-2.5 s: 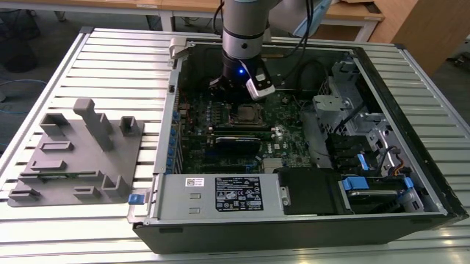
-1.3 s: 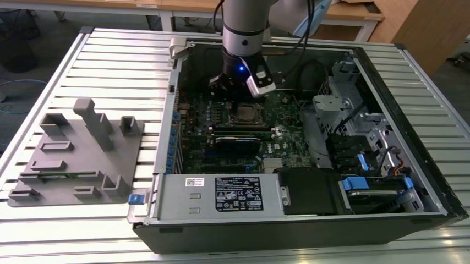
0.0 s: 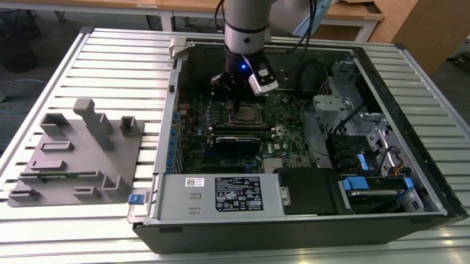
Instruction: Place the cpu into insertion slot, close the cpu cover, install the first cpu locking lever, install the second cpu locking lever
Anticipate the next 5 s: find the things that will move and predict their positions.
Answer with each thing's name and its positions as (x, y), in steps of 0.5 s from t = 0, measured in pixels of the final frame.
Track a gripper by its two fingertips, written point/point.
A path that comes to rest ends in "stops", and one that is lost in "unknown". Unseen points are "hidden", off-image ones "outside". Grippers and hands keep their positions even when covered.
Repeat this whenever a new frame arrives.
gripper: (237, 115)/(237, 115) (242, 115)/(242, 115) (246, 116)/(245, 116) (249, 116)/(249, 116) (249, 116)/(249, 116) stops

